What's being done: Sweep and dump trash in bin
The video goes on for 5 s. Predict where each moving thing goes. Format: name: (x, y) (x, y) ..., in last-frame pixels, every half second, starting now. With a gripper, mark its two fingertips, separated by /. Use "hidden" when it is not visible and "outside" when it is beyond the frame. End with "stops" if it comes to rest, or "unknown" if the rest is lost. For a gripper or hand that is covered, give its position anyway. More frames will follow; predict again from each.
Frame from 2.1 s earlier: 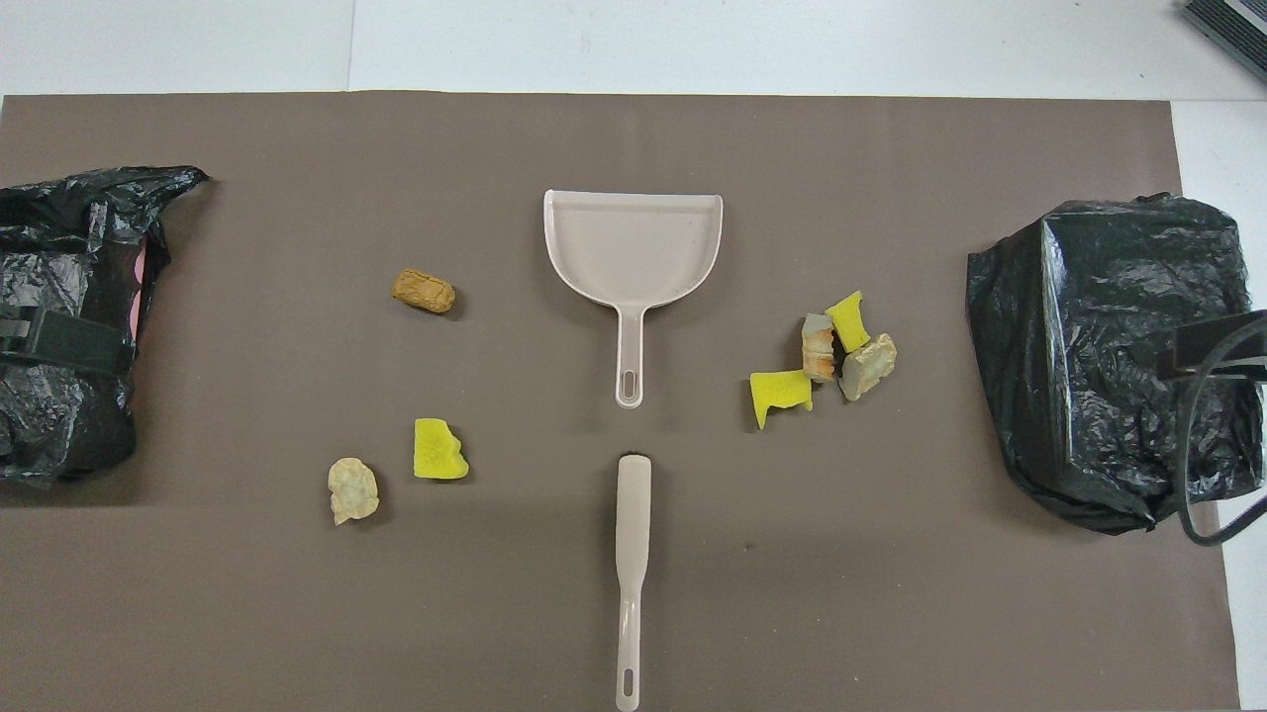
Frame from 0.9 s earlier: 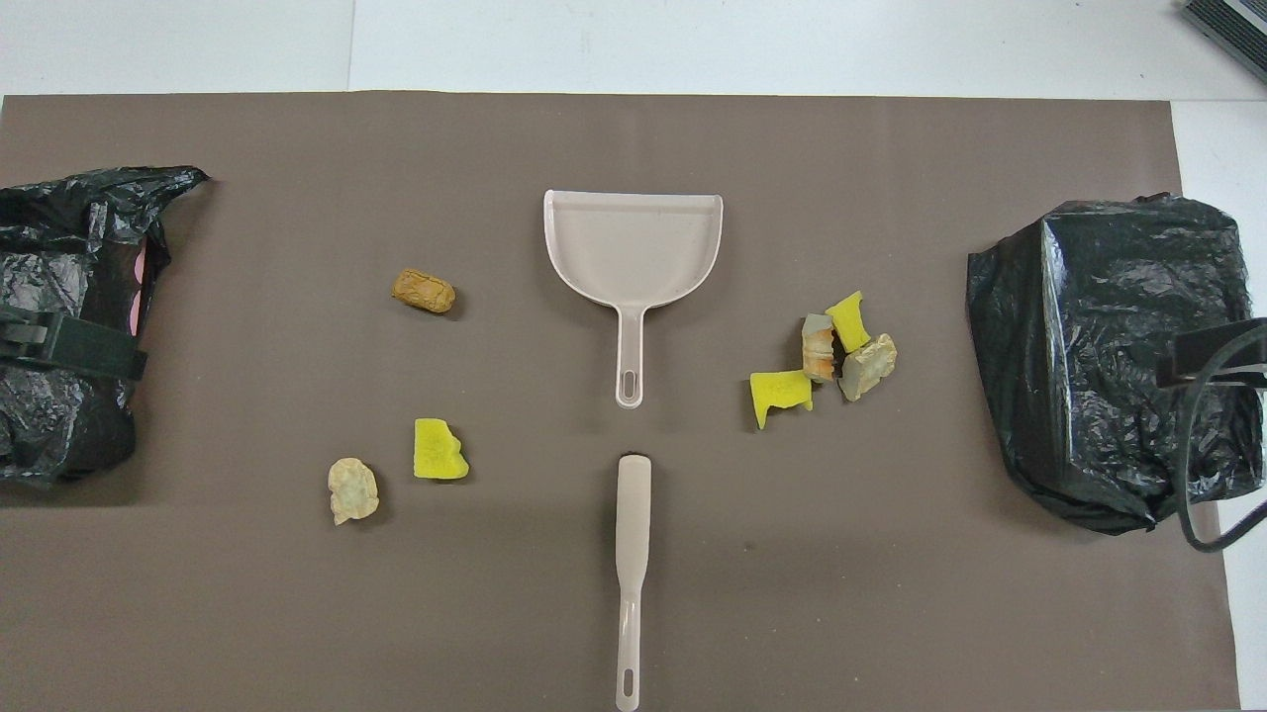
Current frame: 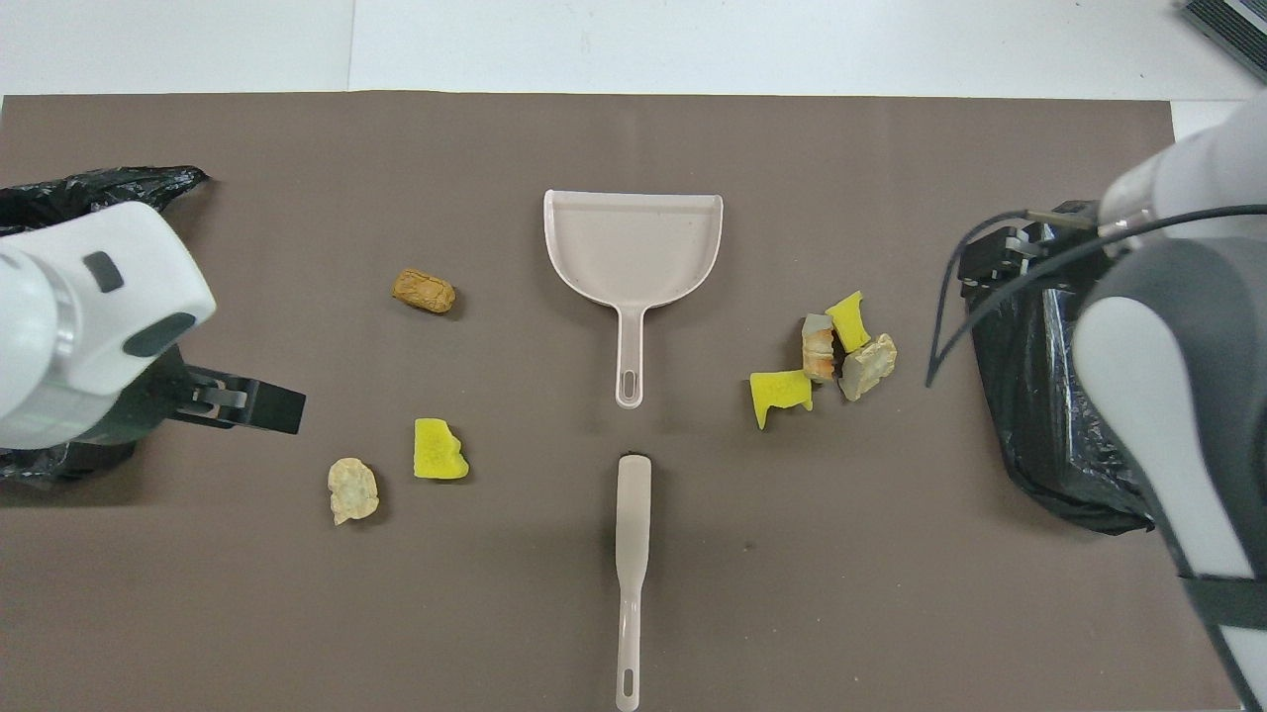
beige dustpan: (631, 273) (631, 273) (631, 273) (631, 273) (631, 273) (631, 273) (635, 273) (649, 251) (661, 258) (682, 301) (692, 339)
beige hand brush: (631, 576) (631, 576) (631, 576) (631, 576) (631, 576) (631, 576) (631, 574) (588, 555) (486, 542) (366, 534) (294, 548)
robot's left gripper: (285, 414)/(170, 397) (462, 499)/(358, 485) (553, 568)/(459, 554) (623, 617)/(536, 602) (669, 645)/(590, 633) (671, 647)/(597, 638) (651, 639)/(608, 634) (611, 626)/(590, 624) (497, 593)/(474, 596) (398, 588)/(375, 597) (341, 595)/(319, 609)
robot's right gripper: (1060, 306)/(964, 286) (876, 297)/(799, 267) (791, 319)/(717, 290) (698, 340)/(626, 323) (674, 341)/(602, 326) (669, 358)/(600, 345) (653, 356)/(622, 350) (658, 346)/(633, 345) (737, 320)/(712, 327) (776, 363)/(758, 381) (797, 376)/(785, 399)

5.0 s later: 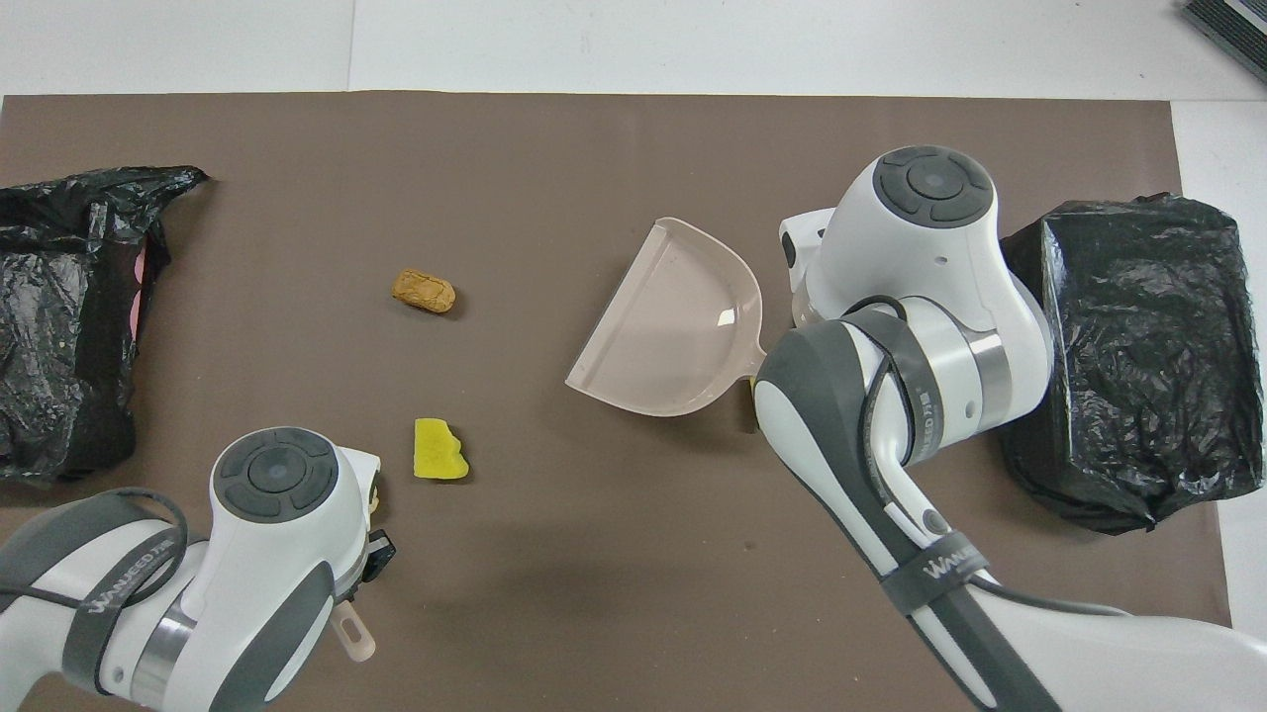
beige dustpan: (695, 336) (660, 373) (638, 397) (639, 418) (641, 422) (641, 421) (641, 421) (641, 421) (641, 421) (640, 431) (640, 433)
beige hand brush: (295, 546) (279, 570) (300, 569) (371, 538) (438, 512) (495, 499) (543, 503) (547, 486) (437, 404) (346, 316) (322, 292)
yellow-green sponge chunk: (437, 449) (437, 449) (438, 449) (445, 446) (495, 428) (539, 416) (542, 420) (538, 428) (530, 395) stops
croissant piece: (352, 489) (352, 489) (355, 487) (386, 465) (452, 436) (514, 420) (571, 420) (614, 435) (615, 435) (616, 445) (616, 447)
robot's left gripper: (344, 593)/(322, 607) (330, 612)/(309, 627) (370, 602)/(351, 618) (429, 575)/(411, 589) (460, 561)/(440, 569) (514, 553)/(493, 554) (558, 563)/(537, 561) (556, 549)/(534, 547) (446, 471)/(424, 469) (335, 369)/(313, 366) (306, 349)/(287, 343)
robot's right gripper: (799, 374)/(787, 396) (765, 397)/(756, 421) (744, 413)/(737, 438) (737, 424)/(732, 449) (740, 426)/(735, 451) (742, 428)/(737, 452) (742, 429)/(737, 453) (742, 429)/(737, 453) (743, 430)/(737, 454) (743, 444)/(737, 469) (742, 446)/(736, 471)

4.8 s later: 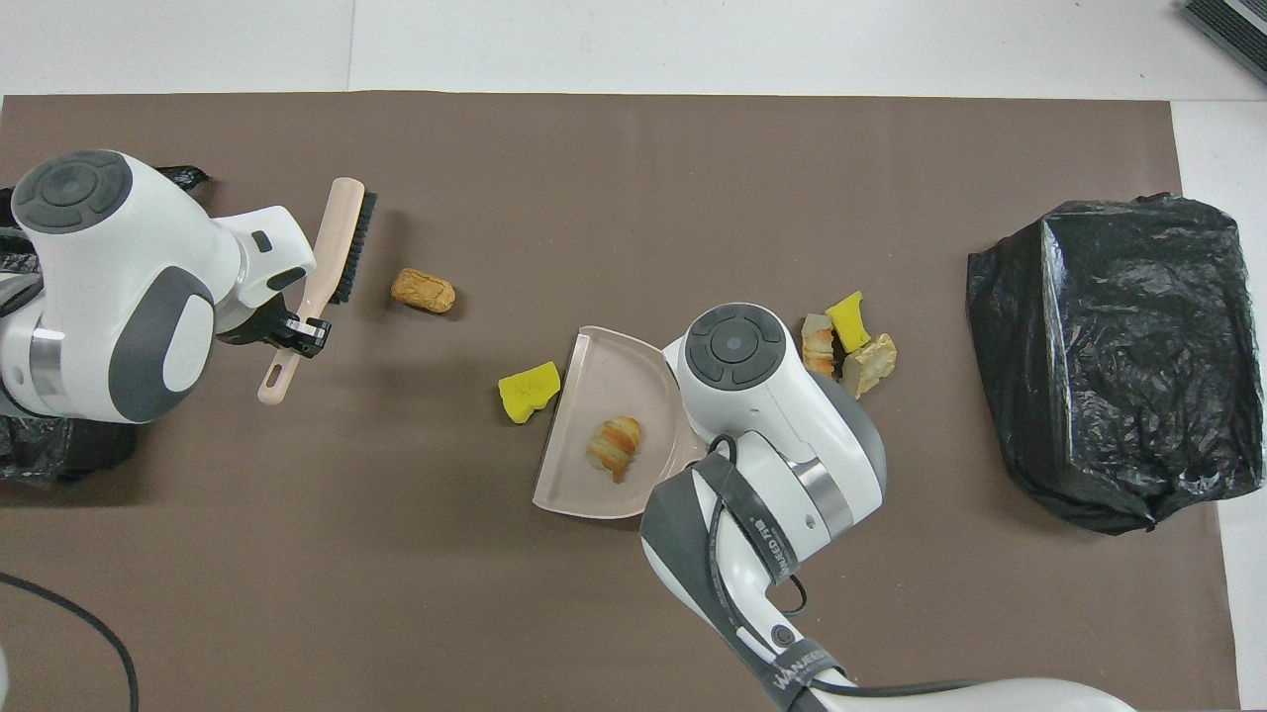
beige dustpan: (639, 433) (642, 433) (643, 435) (645, 438) (645, 439) (647, 439) (665, 424) (729, 375) (862, 321) (1053, 317) (1201, 337)
beige hand brush: (315, 289) (338, 302) (389, 346) (460, 393) (521, 433) (546, 445) (536, 460) (541, 522) (571, 597) (591, 637) (598, 651)
brown nugget: (424, 291) (428, 295) (470, 332) (535, 381) (591, 418) (621, 418) (646, 389) (712, 337) (846, 284) (1032, 280) (1183, 303)
yellow-green sponge chunk: (529, 390) (529, 390) (530, 392) (554, 425) (580, 455) (604, 465) (614, 442) (668, 393) (797, 338) (983, 336) (1138, 365)
croissant piece: (616, 447) (618, 447) (620, 451) (622, 455) (630, 460) (648, 468) (661, 453) (718, 408) (848, 360) (1034, 359) (1189, 380)
robot's left gripper: (309, 346)/(288, 342) (319, 356)/(301, 348) (357, 397)/(342, 385) (425, 449)/(410, 436) (503, 490)/(486, 478) (544, 503)/(524, 497) (547, 511)/(525, 512) (557, 586)/(533, 589) (589, 668)/(566, 670) (613, 709)/(591, 710) outside
robot's right gripper: (742, 446)/(735, 470) (744, 450)/(737, 474) (746, 454)/(739, 478) (749, 460)/(742, 484) (749, 460)/(742, 484) (749, 460)/(742, 484) (758, 455)/(751, 479) (813, 420)/(802, 444) (984, 365)/(972, 390) (1197, 372)/(1185, 397) outside

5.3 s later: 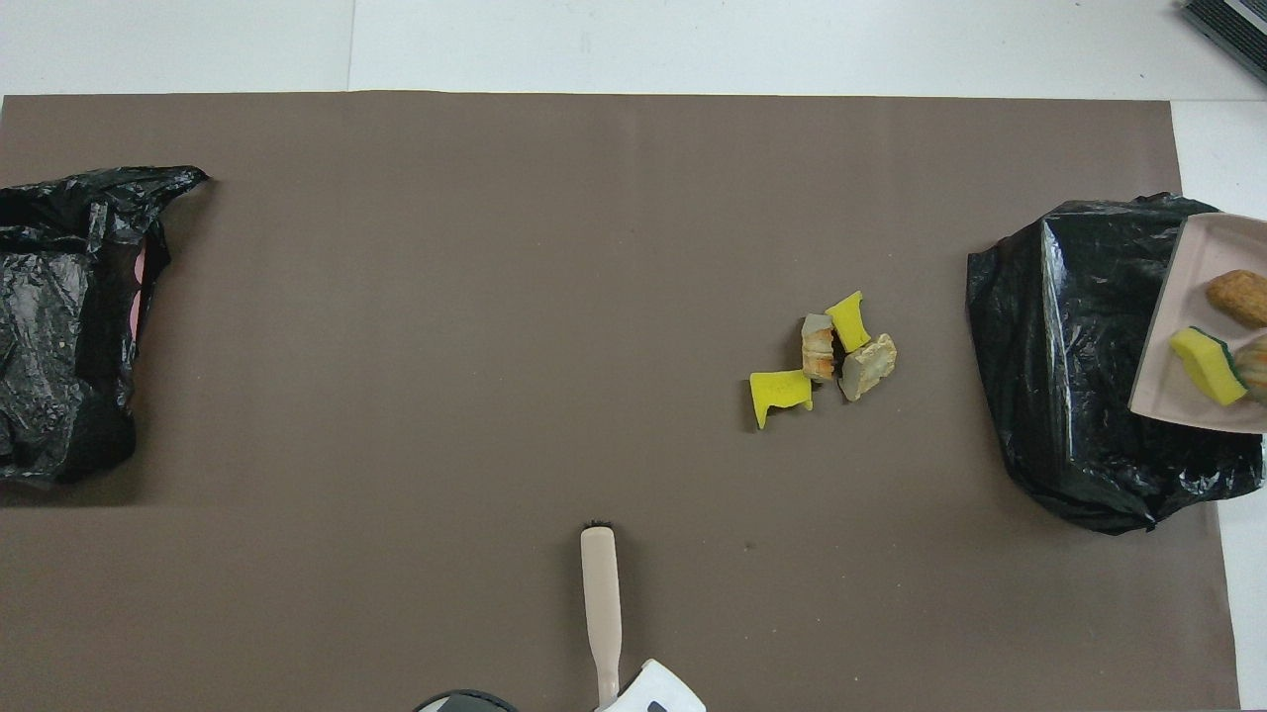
beige dustpan: (1259, 332) (1262, 359) (1256, 358) (1260, 360) (1263, 347) (1244, 311) (1163, 272) (1000, 247) (812, 268) (672, 287) (615, 289)
brown nugget: (1245, 299) (1229, 336) (1202, 348) (1139, 350) (1099, 350) (1099, 350) (1099, 350) hidden (1099, 350) stops
yellow-green sponge chunk: (1208, 366) (1207, 416) (1124, 422) (1102, 422) (1101, 423) (1101, 423) (1101, 423) hidden (1101, 423) stops
croissant piece: (1257, 372) (1260, 391) (1242, 400) (1207, 418) (1170, 431) (1154, 434) (1152, 435) hidden (1152, 435) stops
robot's left gripper: outside outside (647, 699)/(596, 705) (638, 590)/(556, 597) (548, 471)/(457, 474) (498, 425)/(403, 426) (394, 383)/(293, 378) (262, 349)/(153, 334) (201, 344)/(87, 326) (175, 338)/(59, 317) (165, 335)/(47, 315)
robot's right gripper: outside outside outside outside outside outside outside (1084, 344)/(1051, 360) (846, 369)/(816, 372) (687, 375)/(659, 374) (624, 374)/(598, 372)

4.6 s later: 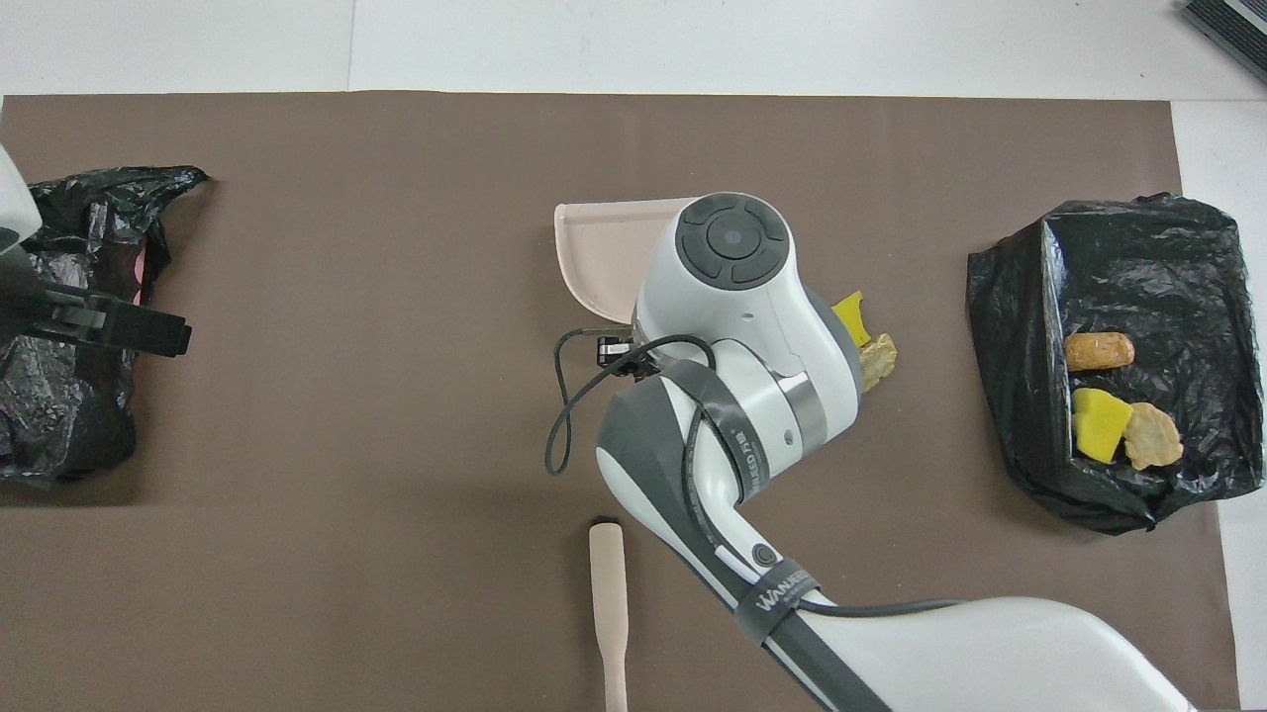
beige dustpan: (649, 289) (610, 289) stops
beige hand brush: (612, 643) (612, 643) (612, 643) (612, 643) (612, 643) (612, 643) (612, 643) (612, 643) (612, 643) (612, 639) (662, 622)
robot's left gripper: (175, 337)/(58, 315) (163, 335)/(46, 315) (163, 336)/(46, 316) (163, 336)/(46, 316) (181, 339)/(64, 316) (307, 306)/(206, 276) (471, 336)/(388, 307) (595, 374)/(521, 352) (606, 365)/(533, 348) (609, 363)/(539, 351) (607, 373)/(572, 367)
robot's right gripper: (670, 374)/(643, 374) (618, 374)/(592, 372) (604, 372)/(579, 369) (628, 377)/(561, 373) (674, 428)/(591, 428) (675, 583)/(589, 590) (661, 660)/(581, 674) (654, 708)/outside outside outside outside

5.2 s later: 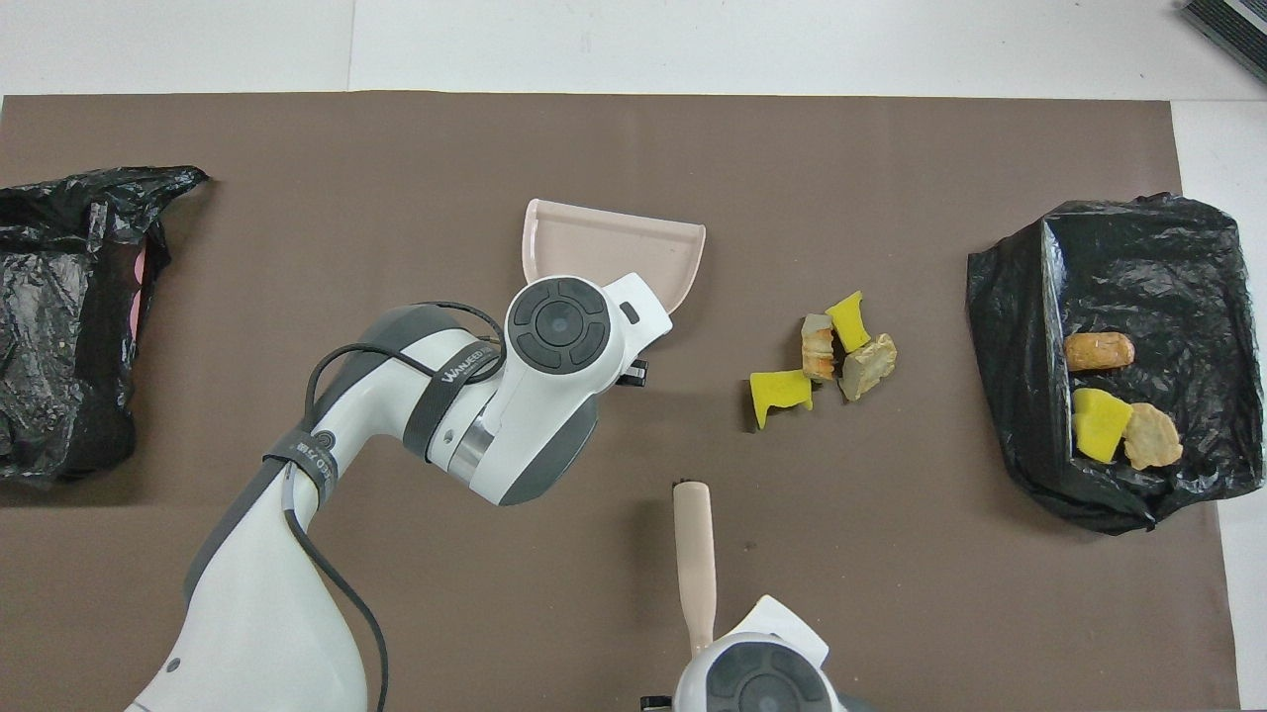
beige dustpan: (606, 293) (589, 283) (597, 345) (607, 392) (605, 414) (597, 413) (589, 407) (567, 393) (503, 357) (372, 312) (275, 287)
beige hand brush: (699, 611) (865, 497) (937, 399) (903, 401) (805, 421) (725, 437) (730, 434) (721, 506) (687, 565) (650, 574) (643, 579)
notched yellow sponge piece: (780, 396) (780, 396) (780, 396) (765, 402) (708, 431) (644, 462) (606, 460) (578, 445) (514, 412) (390, 375) (299, 352)
small yellow sponge piece: (847, 320) (847, 320) (847, 320) (824, 326) (731, 339) (624, 350) (620, 342) (597, 328) (540, 292) (411, 245) (313, 216)
striped bread piece: (818, 346) (818, 346) (818, 346) (797, 349) (712, 370) (607, 400) (571, 399) (545, 386) (483, 352) (352, 312) (255, 287)
pale bread chunk: (867, 366) (867, 366) (867, 366) (842, 374) (761, 395) (664, 418) (618, 415) (595, 404) (534, 372) (407, 328) (315, 303)
robot's left gripper: (602, 371)/(577, 366) (549, 366)/(526, 353) (520, 389)/(507, 366) (515, 430)/(508, 405) (516, 454)/(510, 429) (511, 447)/(506, 421) (491, 427)/(488, 401) (464, 408)/(463, 383) (398, 371)/(398, 344) (244, 340)/(242, 312) (59, 314)/(53, 283)
robot's right gripper: (712, 710)/(688, 710) (891, 581)/(867, 584) (982, 459)/(960, 467) (969, 448)/(949, 457) (841, 482)/(821, 488) (711, 522)/(692, 527) (759, 514)/(738, 518) (742, 615)/(717, 617) (701, 660)/(677, 662) (664, 656)/(642, 658) (662, 659)/(640, 661)

